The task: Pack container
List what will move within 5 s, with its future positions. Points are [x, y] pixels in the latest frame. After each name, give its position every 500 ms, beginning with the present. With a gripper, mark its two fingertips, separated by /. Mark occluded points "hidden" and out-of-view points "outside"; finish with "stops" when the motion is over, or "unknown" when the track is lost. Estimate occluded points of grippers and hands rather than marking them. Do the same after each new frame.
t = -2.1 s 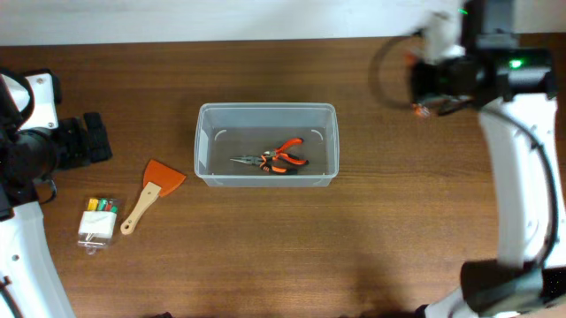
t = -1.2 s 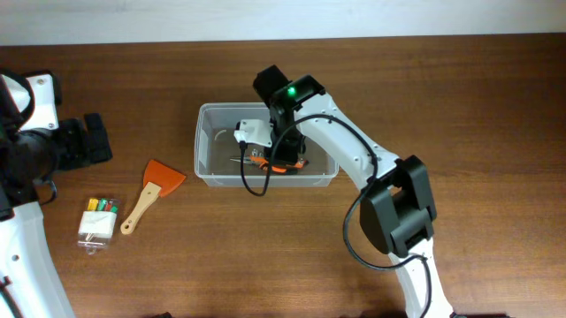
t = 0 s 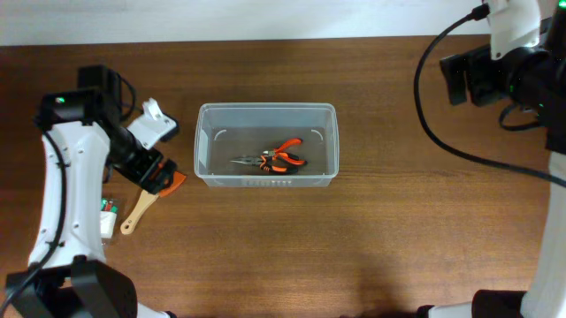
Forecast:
orange scraper with wooden handle: [153, 193] [153, 193] [153, 193] [153, 193] [153, 193] [154, 192] [154, 192] [156, 190] [157, 187] [153, 183] [145, 180]
robot's left gripper: [134, 160]/[170, 183] [133, 179]/[167, 202] [119, 186]/[154, 203] [132, 203]/[163, 217] [131, 202]/[162, 216] [131, 201]/[160, 211] [140, 202]/[158, 206] [145, 202]/[156, 205] [146, 201]/[154, 203] [144, 199]/[153, 202] [131, 199]/[140, 201]
robot's right gripper: [440, 66]/[501, 42] [425, 80]/[480, 61] [425, 79]/[479, 60] [428, 82]/[483, 64] [429, 85]/[484, 67] [429, 85]/[484, 67] [429, 85]/[484, 67] [429, 85]/[484, 67] [435, 86]/[491, 68] stops

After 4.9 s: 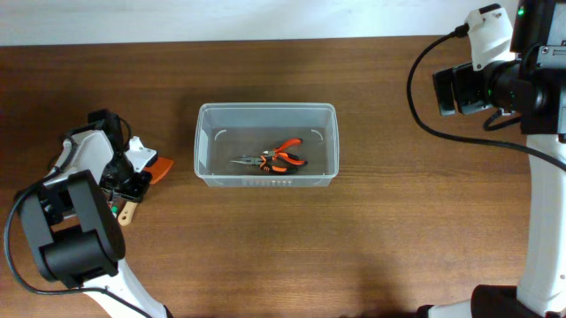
orange scraper with wooden handle: [145, 180] [144, 180] [143, 168] [140, 137] [190, 108] [254, 108] [263, 131] [264, 142] stops
robot's left gripper: [132, 199]/[141, 201] [132, 199]/[140, 201] [134, 199]/[141, 201] [128, 153]/[135, 156] [169, 113]/[175, 118] [230, 112]/[233, 119] [242, 140]/[244, 145] [241, 142]/[245, 152] [225, 123]/[241, 154] [52, 93]/[119, 119] [33, 179]/[100, 176]

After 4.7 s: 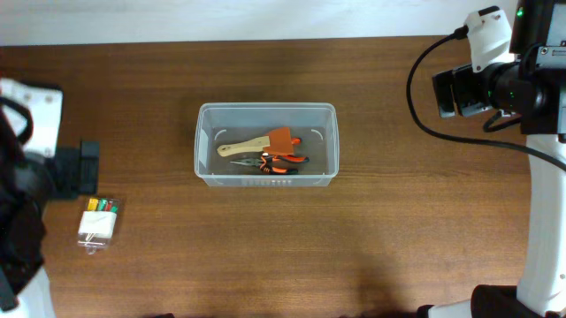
clear pack of colorful screwdrivers: [98, 223] [98, 223] [98, 223] [98, 223] [98, 223] [98, 223] [98, 223] [97, 223] [98, 222] [113, 195] [168, 113]
robot's left gripper: [6, 143]/[85, 148] [49, 190]/[106, 184] [76, 210]/[119, 205] [71, 215]/[114, 211] [80, 222]/[122, 217] [82, 223]/[123, 219] [85, 224]/[122, 220] [90, 223]/[118, 220] [90, 223]/[118, 220] [86, 191]/[114, 187] [171, 95]/[196, 113]

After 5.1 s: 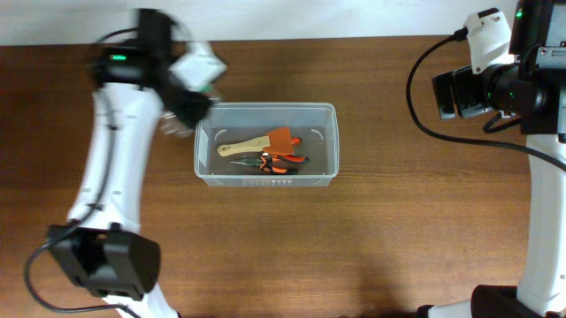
clear pack of colorful screwdrivers: [190, 110] [216, 124] [236, 135] stops
robot's left gripper: [194, 91]/[215, 113] [239, 113]/[250, 136] [237, 124]/[248, 145] [232, 117]/[250, 148] [203, 79]/[232, 114] [110, 77]/[159, 91] [120, 116]/[171, 131] [140, 181]/[194, 200] [141, 186]/[195, 204] stops
robot's right gripper: [435, 90]/[491, 72] [435, 92]/[491, 74] [435, 92]/[490, 74] [435, 92]/[490, 74] [429, 88]/[484, 69] [381, 105]/[423, 92] [402, 125]/[452, 112] [418, 213]/[474, 199] [415, 248]/[469, 235] [415, 249]/[469, 235] [405, 245]/[458, 229]

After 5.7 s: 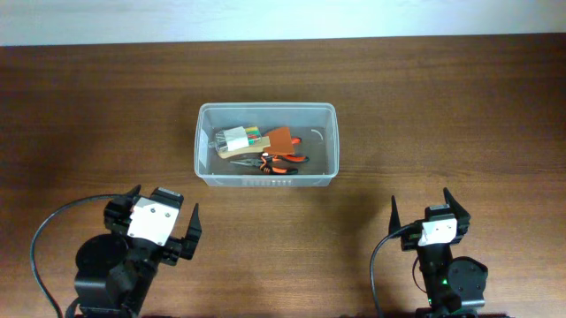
robot's left gripper: [141, 187]/[195, 204] [141, 187]/[195, 204] [141, 187]/[195, 204] [147, 218]/[200, 234] [140, 194]/[193, 198] [125, 205]/[176, 199] [130, 206]/[178, 197] [137, 204]/[185, 197] stops

